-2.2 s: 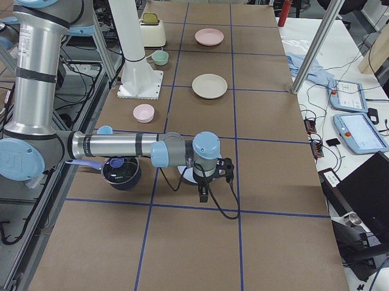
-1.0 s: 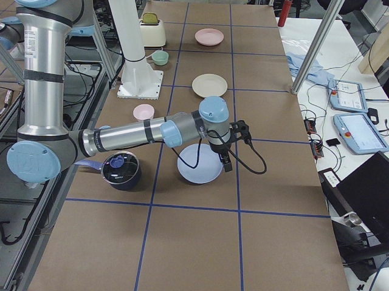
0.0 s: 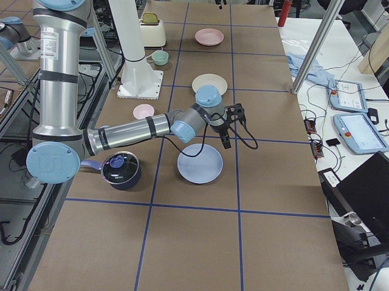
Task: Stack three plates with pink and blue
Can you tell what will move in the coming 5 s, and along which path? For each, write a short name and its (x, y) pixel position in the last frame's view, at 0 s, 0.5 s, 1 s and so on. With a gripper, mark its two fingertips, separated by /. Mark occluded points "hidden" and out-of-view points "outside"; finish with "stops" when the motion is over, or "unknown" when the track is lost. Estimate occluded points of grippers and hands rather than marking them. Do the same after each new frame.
pink plate: (209, 37) (209, 37) (209, 37) (210, 37) (211, 37) (214, 39) (219, 48) (215, 64) (212, 80) (210, 85) (210, 85)
robot's left gripper: (225, 6)/(221, 11) (219, 21)/(217, 24) (216, 31)/(214, 33) (213, 34)/(213, 34) (213, 32)/(213, 32) (220, 30)/(219, 30) (222, 43)/(222, 43) (217, 64)/(217, 64) (214, 70)/(214, 71) (213, 72)/(213, 73) (216, 62)/(215, 66)

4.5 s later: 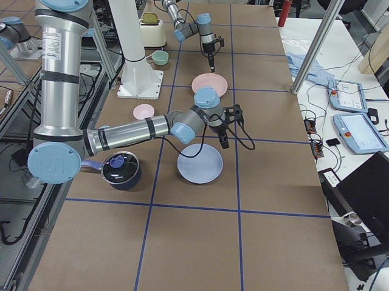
blue plate: (200, 164) (200, 164) (200, 164) (200, 164) (200, 163) (201, 160) (212, 134) (224, 108) (224, 93) (215, 87) (208, 81)
robot's left gripper: (213, 71)/(213, 73) (216, 61)/(215, 65) (226, 40)/(222, 45) (231, 30)/(226, 35) (231, 29)/(226, 34) (231, 29)/(226, 34) (231, 29)/(226, 35) (232, 27)/(227, 33) (239, 8)/(232, 14) outside outside
robot's right gripper: (223, 129)/(227, 146) (220, 134)/(223, 151) (203, 154)/(206, 171) (197, 169)/(199, 185) (197, 175)/(198, 186) (197, 178)/(198, 183) (201, 166)/(201, 167) (219, 129)/(220, 130) (224, 97)/(224, 98) (211, 90)/(211, 91) (205, 91)/(205, 92)

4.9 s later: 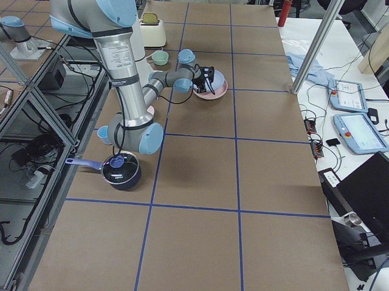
robot's right gripper: (205, 91)/(205, 92) (208, 90)/(208, 96) (217, 88)/(216, 99) (233, 96)/(235, 108) (238, 118)/(243, 133) (214, 162)/(218, 181) (197, 186)/(200, 207) (196, 189)/(198, 210) (202, 186)/(203, 207) stops

